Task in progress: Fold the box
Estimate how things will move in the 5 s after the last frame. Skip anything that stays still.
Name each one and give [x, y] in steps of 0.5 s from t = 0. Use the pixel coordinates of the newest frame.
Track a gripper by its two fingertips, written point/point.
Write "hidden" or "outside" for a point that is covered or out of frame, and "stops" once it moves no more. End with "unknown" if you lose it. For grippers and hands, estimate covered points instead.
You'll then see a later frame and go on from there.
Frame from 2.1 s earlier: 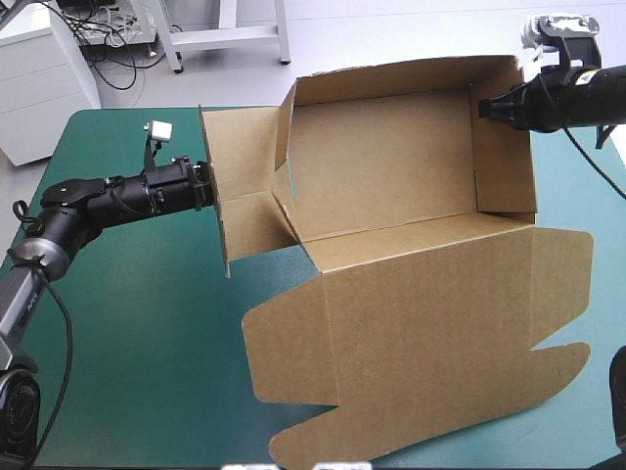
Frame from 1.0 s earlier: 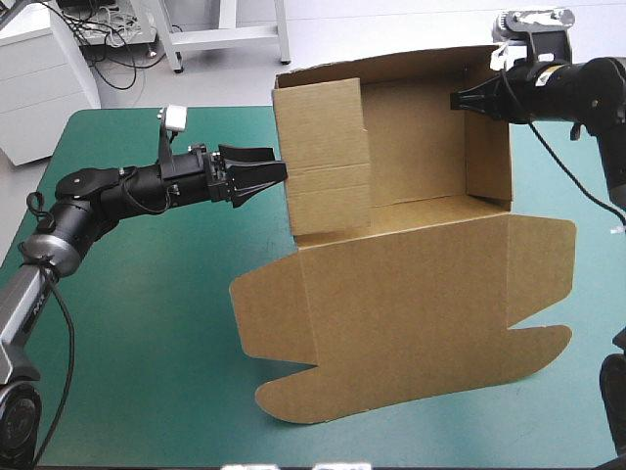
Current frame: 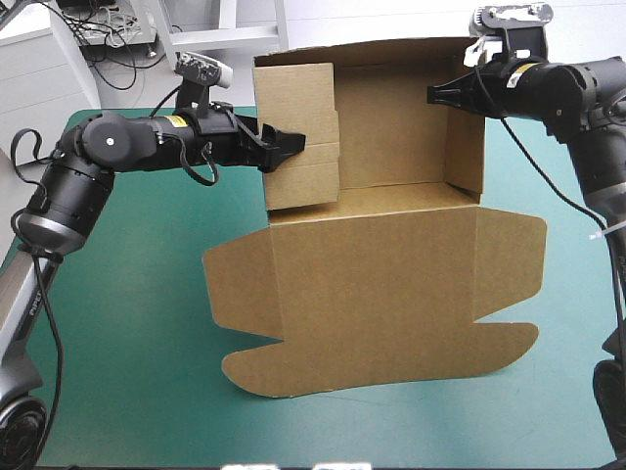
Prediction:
brown cardboard box: [374, 227] [368, 230] [356, 236] [347, 247] [346, 273] [347, 292] [348, 307] [349, 322] stops
left gripper: [304, 143]/[284, 138] [293, 144]/[266, 144] [278, 147]/[254, 147] [269, 154]/[256, 153] [267, 173]/[256, 172] [270, 192]/[258, 191] [276, 211]/[261, 210] [281, 227]/[263, 225] [276, 197]/[250, 194] [236, 164]/[212, 162] [179, 199]/[154, 192]
right gripper: [452, 114]/[464, 114] [447, 114]/[459, 114] [436, 119]/[447, 119] [426, 128]/[438, 128] [426, 152]/[438, 152] [420, 173]/[438, 172] [411, 194]/[437, 192] [404, 211]/[437, 208] [411, 183]/[446, 180] [414, 174]/[451, 170] [410, 208]/[446, 202]

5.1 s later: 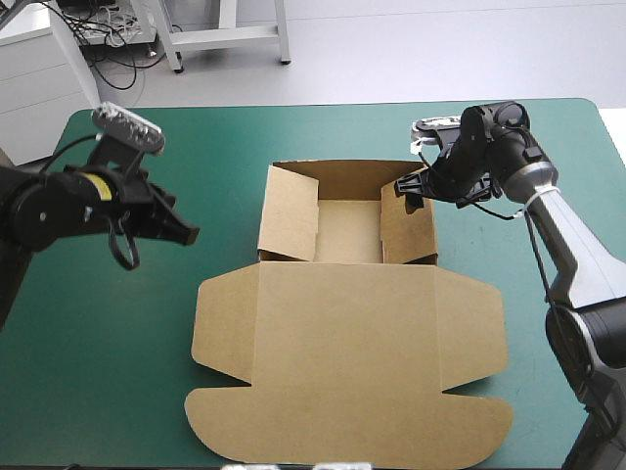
brown cardboard box: [349, 322] [349, 322] [351, 321] [382, 319] [455, 269] [521, 255] [541, 255] [545, 249] stops
left gripper: [173, 204]/[148, 196] [149, 334]/[116, 318] [146, 354]/[93, 331] [148, 351]/[94, 328] [146, 349]/[93, 327] [145, 347]/[91, 324] [145, 347]/[91, 324] [146, 350]/[93, 327] [149, 348]/[94, 325] [154, 344]/[95, 323] [158, 360]/[99, 340]
right gripper: [410, 212]/[445, 207] [406, 220]/[441, 215] [416, 225]/[432, 222] [432, 213]/[441, 211] [514, 179]/[524, 179] [601, 178]/[607, 180] [624, 182]/[624, 187] [624, 176]/[624, 184] [585, 162]/[599, 169] [506, 187]/[548, 190] [499, 262]/[549, 260]

